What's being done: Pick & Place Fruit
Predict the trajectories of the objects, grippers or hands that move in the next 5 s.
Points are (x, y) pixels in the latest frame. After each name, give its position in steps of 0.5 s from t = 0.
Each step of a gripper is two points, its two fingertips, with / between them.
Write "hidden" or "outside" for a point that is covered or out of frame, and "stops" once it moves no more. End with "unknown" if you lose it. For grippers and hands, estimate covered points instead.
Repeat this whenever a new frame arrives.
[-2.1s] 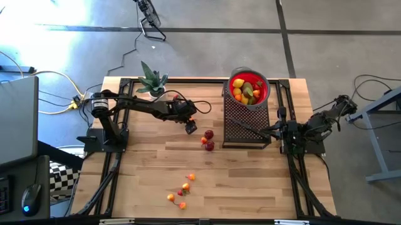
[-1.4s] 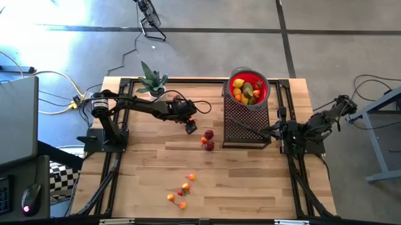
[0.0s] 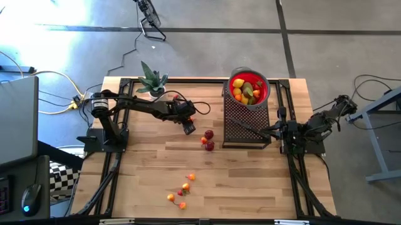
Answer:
orange-red cherry: (192, 119) (197, 114) (202, 109) (209, 101) (221, 88) (234, 89) (240, 87) (238, 89) (237, 88) (236, 90) (236, 92)
robot's left gripper: (188, 117)/(192, 122) (190, 118)/(192, 122) (193, 116)/(195, 121) (208, 97)/(210, 103) (220, 84)/(222, 91) (234, 86)/(236, 92) (237, 84)/(240, 90) (237, 87)/(240, 93) (236, 81)/(240, 88) (235, 78)/(240, 87) (237, 91)/(238, 94)

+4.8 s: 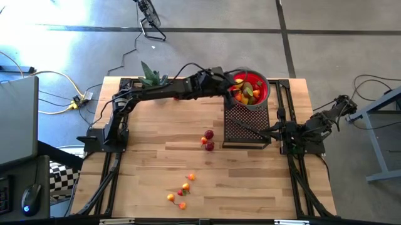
robot's left gripper: (237, 83)/(239, 89) (233, 99)/(233, 100) (210, 107)/(210, 107) (200, 125)/(200, 125) (199, 142)/(199, 142) (198, 148)/(198, 148) (195, 160)/(195, 161) (195, 170)/(195, 170) (198, 174)/(198, 174) (191, 173)/(191, 173) (193, 177)/(194, 177)

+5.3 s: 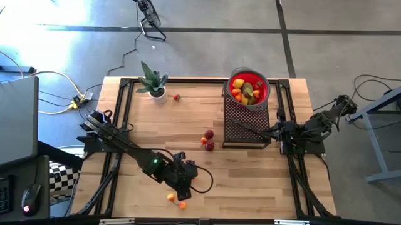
robot's left gripper: (194, 176)/(194, 178) (194, 170)/(196, 181) (195, 168)/(197, 181) (196, 169)/(198, 182) (196, 169)/(198, 182) (196, 169)/(198, 182) (193, 174)/(195, 186) (191, 173)/(193, 185) (191, 172)/(194, 184) stops

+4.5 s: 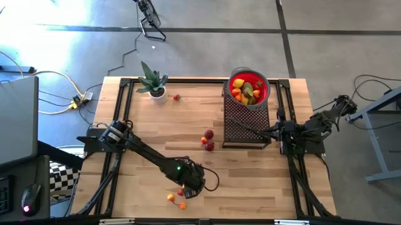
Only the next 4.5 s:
yellow-orange cherry: hidden hidden hidden hidden hidden (231, 133) (237, 97) (240, 80) stops
robot's left gripper: (192, 174)/(194, 182) (192, 175)/(193, 181) (192, 175)/(193, 181) (196, 172)/(198, 178) (214, 163)/(215, 170) (233, 128)/(234, 135) (237, 88)/(238, 94) (239, 77)/(242, 83) (239, 80)/(242, 86) (236, 79)/(239, 85)

